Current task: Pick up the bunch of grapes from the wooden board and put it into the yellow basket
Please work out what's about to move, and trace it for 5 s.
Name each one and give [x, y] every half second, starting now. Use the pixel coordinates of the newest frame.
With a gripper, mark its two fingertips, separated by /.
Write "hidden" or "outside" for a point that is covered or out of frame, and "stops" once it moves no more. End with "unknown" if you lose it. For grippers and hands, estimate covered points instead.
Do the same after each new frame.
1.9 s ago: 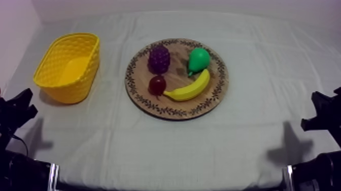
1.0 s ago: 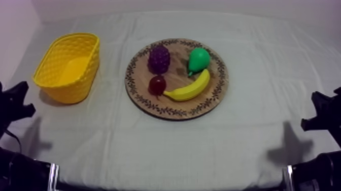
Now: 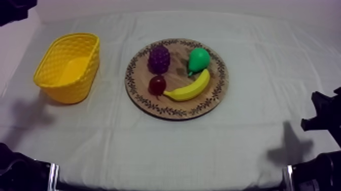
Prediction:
robot's left gripper: [33, 3]/[33, 3] outside outside [158, 5]/[158, 5] [150, 25]/[150, 25] [156, 23]/[156, 23] [159, 25]/[159, 25] [143, 30]/[160, 28] [138, 27]/[168, 24] [140, 41]/[171, 39] [147, 50]/[175, 48]

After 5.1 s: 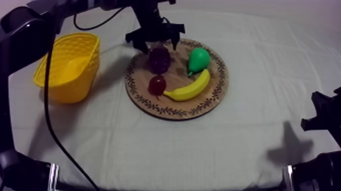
purple bunch of grapes: [159, 59] [159, 59] [160, 60] [159, 60] [155, 49] [139, 51] [117, 58] [94, 53] [71, 48] [67, 57] [72, 65]
robot's left gripper: [147, 52]/[175, 51] [147, 58]/[173, 58] [151, 59]/[173, 60] [151, 60]/[171, 60] [149, 48]/[171, 48] [132, 38]/[157, 39] [108, 59]/[132, 61] [77, 46]/[99, 43] [57, 38]/[78, 33] [63, 57]/[82, 53] [68, 67]/[87, 64]

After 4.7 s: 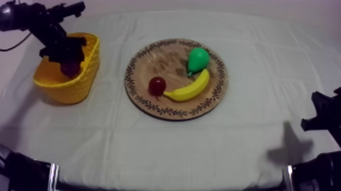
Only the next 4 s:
purple bunch of grapes: [70, 65] [73, 66] [77, 67] [80, 69] stops
robot's left gripper: [67, 64]/[86, 60] [67, 67]/[88, 63] [62, 64]/[89, 59] [51, 54]/[73, 49] [48, 61]/[51, 61] [38, 78]/[38, 78] [30, 81]/[30, 81] [23, 82]/[23, 82] [32, 94]/[32, 94]

